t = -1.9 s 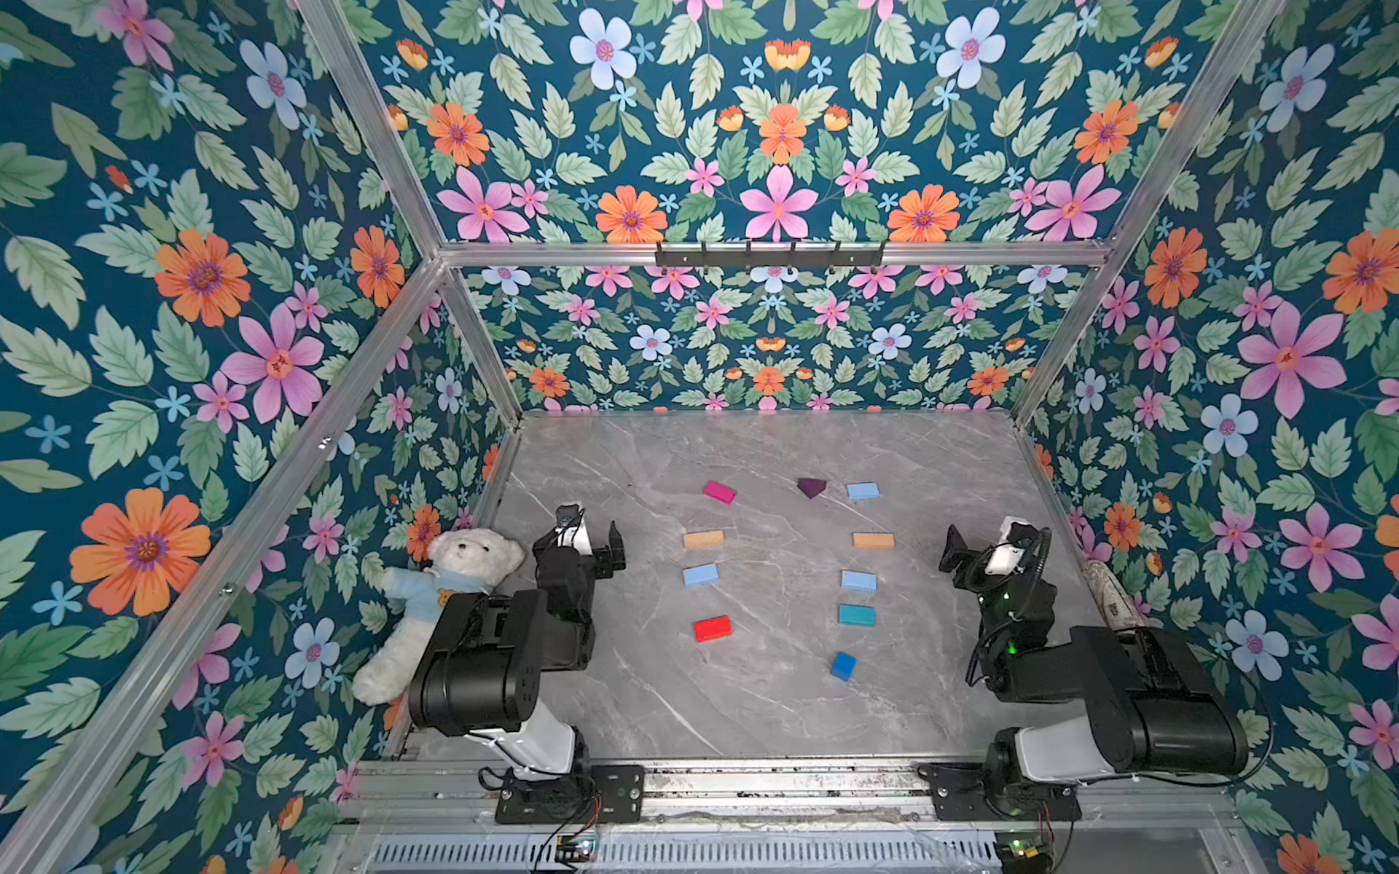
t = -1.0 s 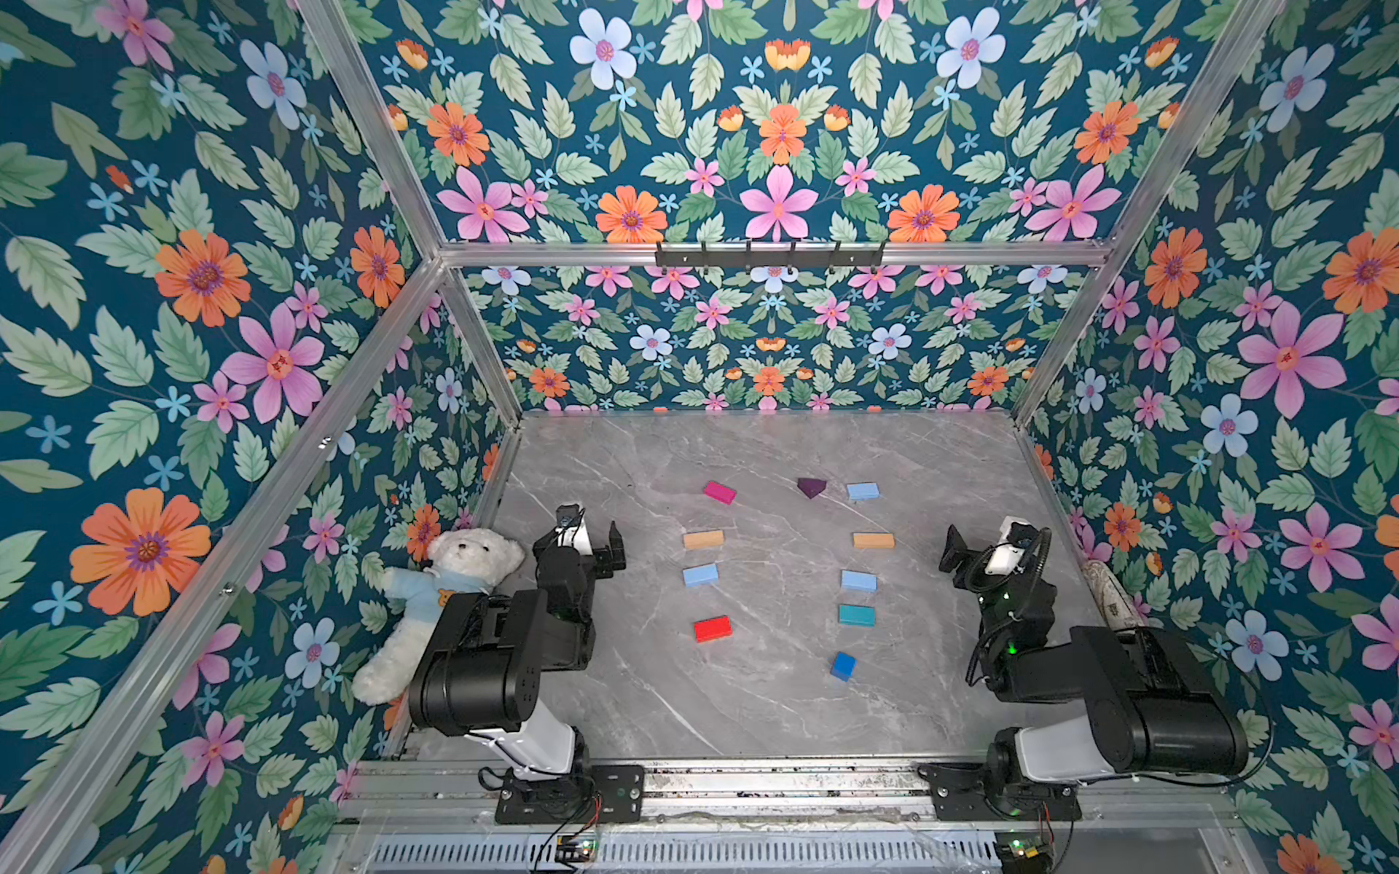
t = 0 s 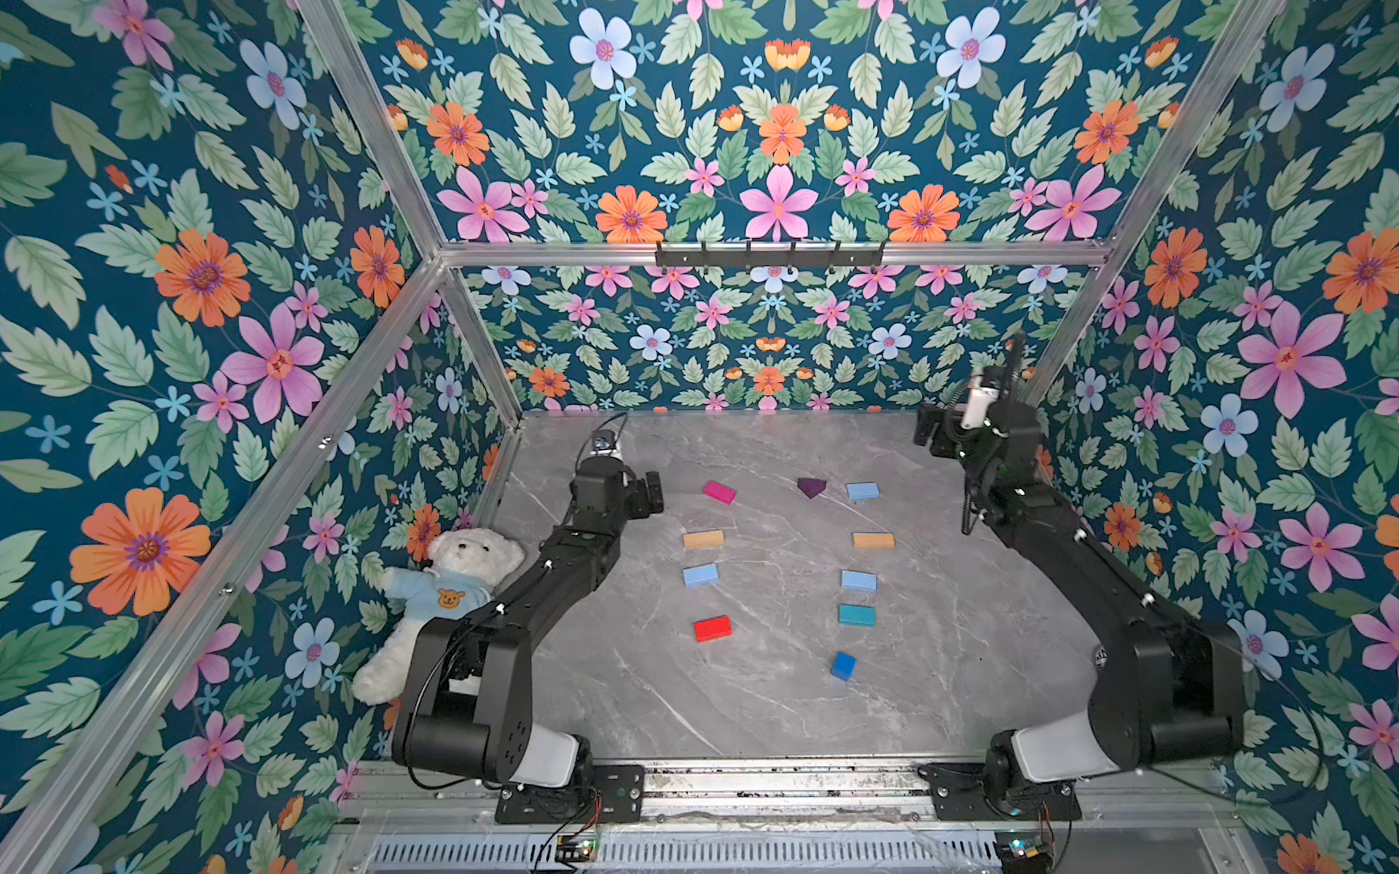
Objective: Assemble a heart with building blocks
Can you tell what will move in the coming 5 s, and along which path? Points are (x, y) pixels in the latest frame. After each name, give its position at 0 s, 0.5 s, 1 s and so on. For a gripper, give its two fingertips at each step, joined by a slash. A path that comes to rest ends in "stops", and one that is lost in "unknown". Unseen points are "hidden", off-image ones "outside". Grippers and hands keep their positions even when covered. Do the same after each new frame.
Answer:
purple triangular block: (811, 485) (811, 485) hidden hidden hidden hidden hidden hidden (785, 511) stops
robot's left gripper: (598, 480)/(650, 474) (629, 499)/(680, 495) (629, 503)/(680, 499) (631, 499)/(682, 495) (632, 499)/(683, 494) (632, 500)/(683, 496) (632, 503)/(682, 499) (633, 504)/(683, 501) (672, 488)/(719, 490) (695, 488)/(738, 496) (698, 489)/(738, 498)
robot's right gripper: (921, 405)/(973, 412) (812, 463)/(842, 450) (796, 490)/(823, 475) (807, 493)/(820, 485) (802, 498)/(815, 489) (788, 507)/(799, 496) (783, 518)/(794, 507) (771, 510)/(800, 483) (835, 457)/(880, 449) (840, 481)/(884, 477) (840, 495)/(883, 490)

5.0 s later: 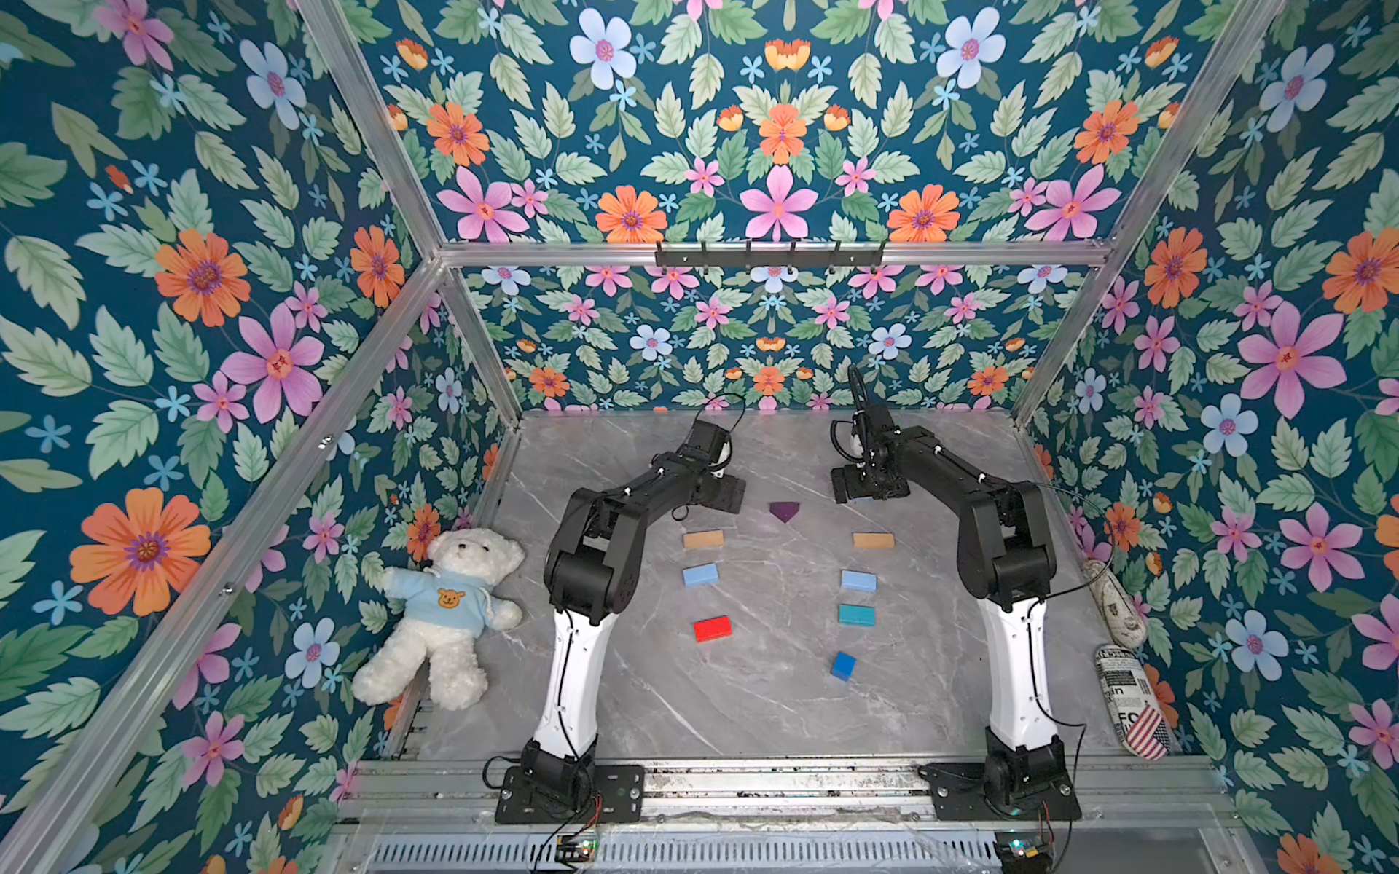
robot's left gripper: (698, 489)/(738, 498) (703, 488)/(737, 498) (707, 489)/(736, 498) (704, 498)/(731, 507) (735, 521)/(761, 534) (744, 525)/(769, 541) (752, 515)/(777, 531) (758, 511)/(782, 528) (749, 508)/(786, 534) (728, 494)/(768, 518) (715, 503)/(757, 526)
robot's right gripper: (840, 495)/(883, 490) (847, 501)/(879, 497) (848, 497)/(875, 495) (855, 504)/(880, 501) (848, 516)/(874, 510) (849, 522)/(875, 515) (849, 522)/(874, 515) (849, 522)/(874, 515) (850, 526)/(875, 519) (817, 526)/(840, 515) (809, 539)/(830, 526)

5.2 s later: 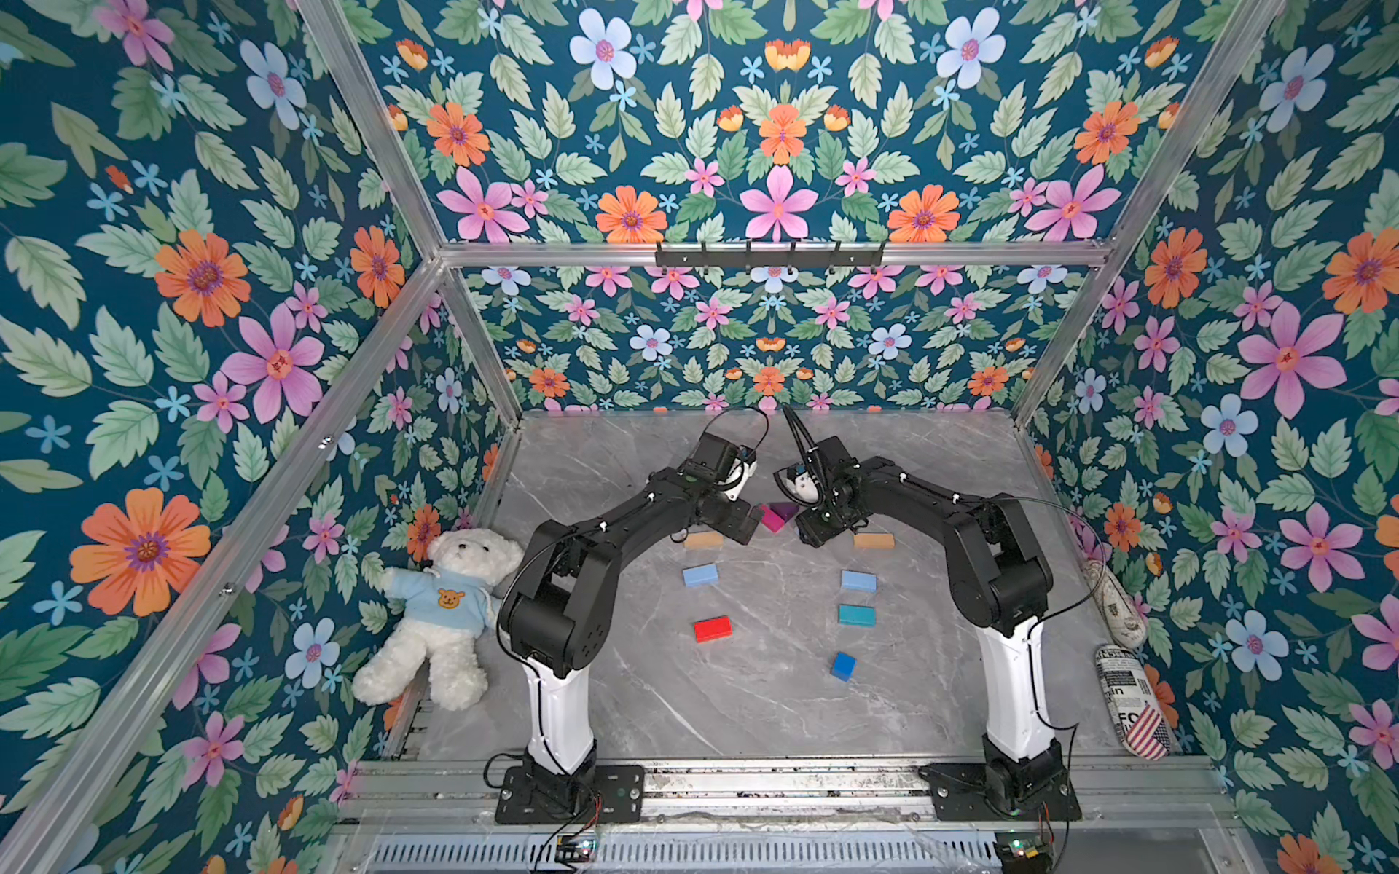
robot's left gripper: (714, 503)/(756, 526) (708, 503)/(750, 525) (708, 502)/(750, 524) (707, 503)/(749, 524) (705, 503)/(747, 524) (705, 501)/(747, 522) (703, 503)/(745, 524) (690, 502)/(730, 526) (678, 517)/(708, 544) (680, 525)/(709, 553) (695, 537)/(711, 552)
robot's right gripper: (806, 538)/(826, 524) (804, 530)/(825, 516) (801, 532)/(821, 518) (799, 532)/(819, 517) (797, 531)/(817, 517) (796, 531)/(817, 516) (794, 546)/(828, 522) (842, 544)/(876, 521) (856, 550)/(881, 524) (861, 549)/(885, 526) (859, 553)/(875, 537)

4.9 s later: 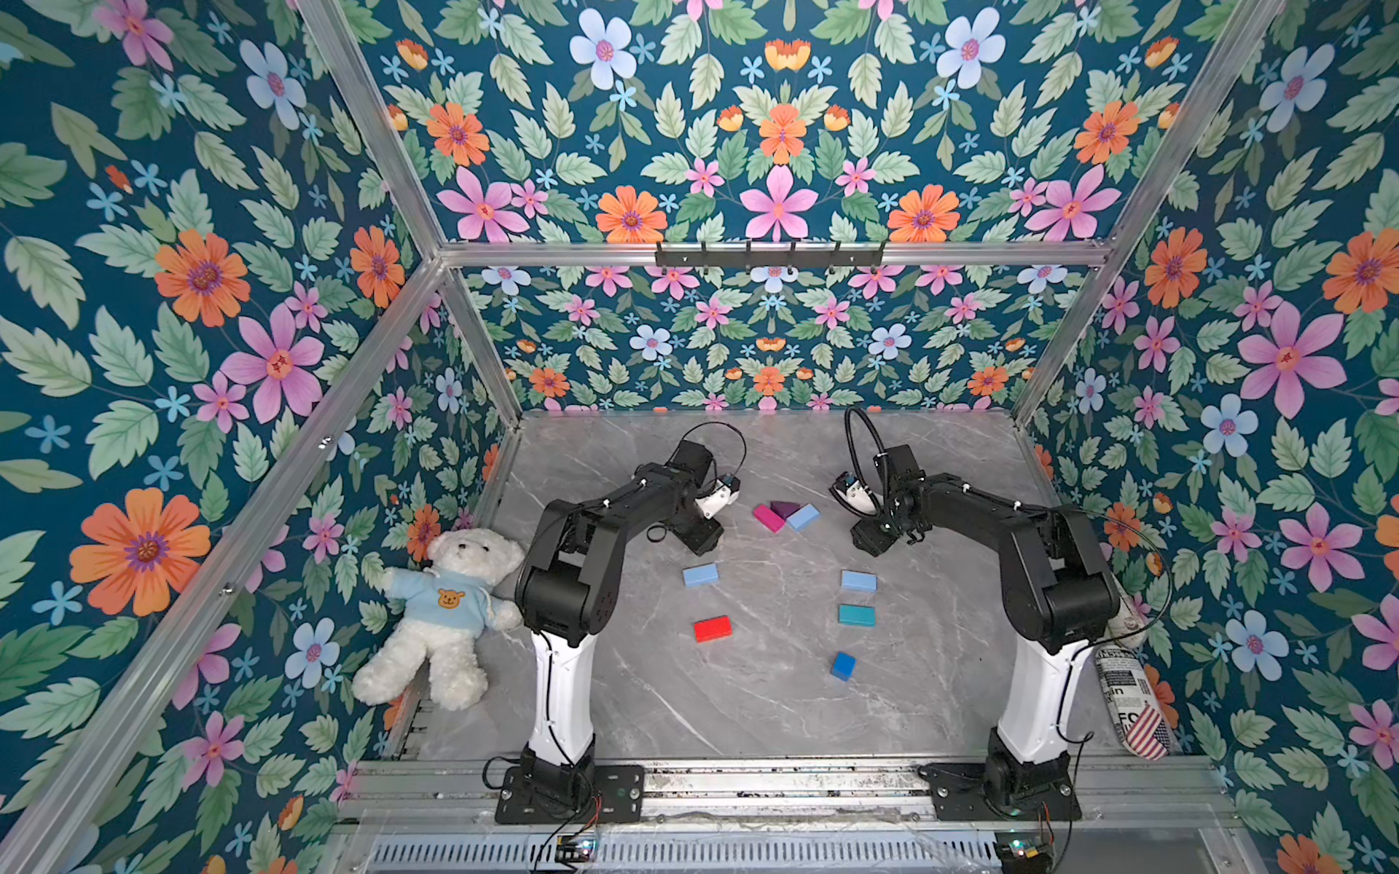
robot's left gripper: (694, 537)/(711, 553) (697, 543)/(707, 553) (708, 550)/(718, 557) (722, 550)/(731, 558) (718, 551)/(732, 563) (721, 553)/(730, 560) (728, 542)/(737, 549) (732, 535)/(741, 543) stops
robot's right gripper: (859, 552)/(876, 535) (862, 552)/(868, 546) (854, 547)/(862, 541) (846, 549)/(871, 530) (853, 555)/(874, 541) (855, 554)/(863, 548) (847, 552)/(855, 545) (838, 546)/(846, 539) (831, 541)/(839, 534) stops

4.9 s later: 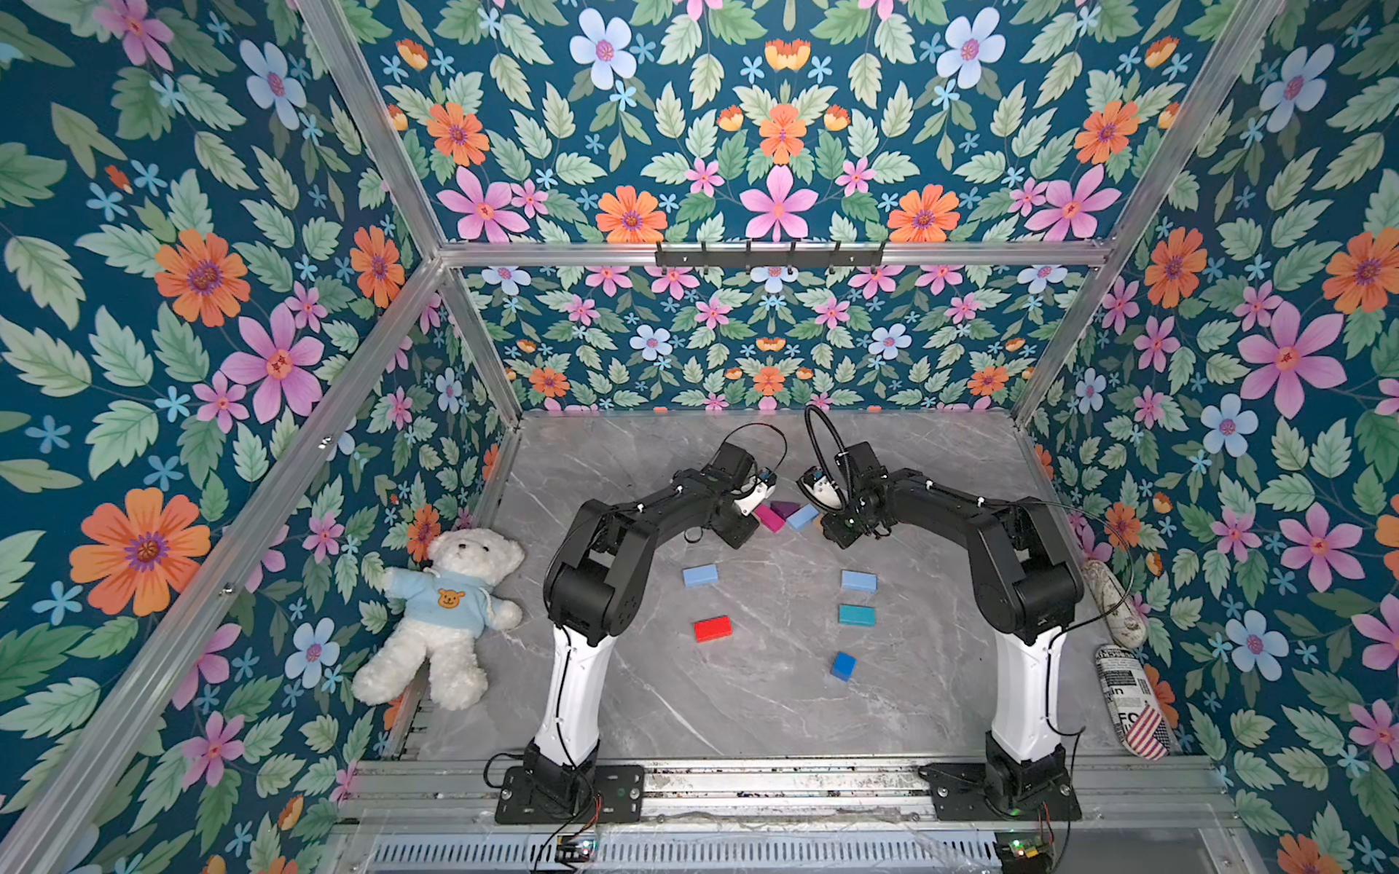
robot's left gripper: (734, 532)/(743, 540) (734, 532)/(743, 540) (734, 532)/(743, 540) (734, 532)/(743, 540) (719, 520)/(751, 548) (689, 522)/(721, 555) (683, 564)/(709, 597) (691, 574)/(707, 596) (702, 585)/(713, 596) (732, 578)/(748, 579) (768, 579)/(781, 570)
robot's right gripper: (829, 538)/(836, 531) (829, 538)/(836, 532) (827, 537)/(835, 530) (825, 536)/(833, 530) (814, 548)/(844, 522) (834, 553)/(866, 523) (856, 584)/(879, 555) (857, 589)/(876, 565) (861, 585)/(867, 578) (885, 543)/(898, 540) (903, 526)/(916, 526)

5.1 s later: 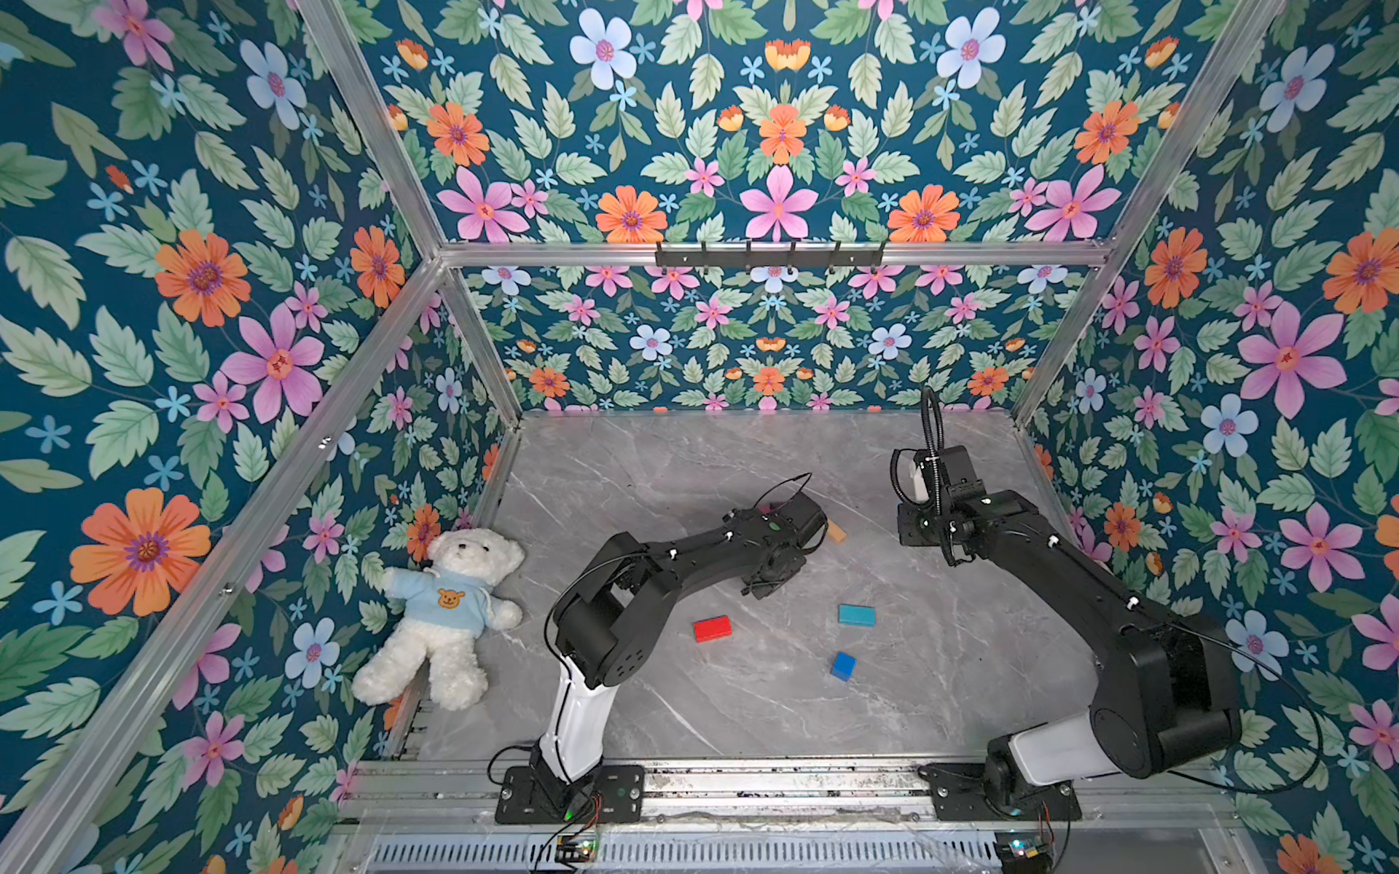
robot's right gripper: (903, 526)/(917, 526) (895, 529)/(909, 529) (887, 530)/(900, 530) (884, 528)/(897, 527) (878, 531)/(891, 531) stops

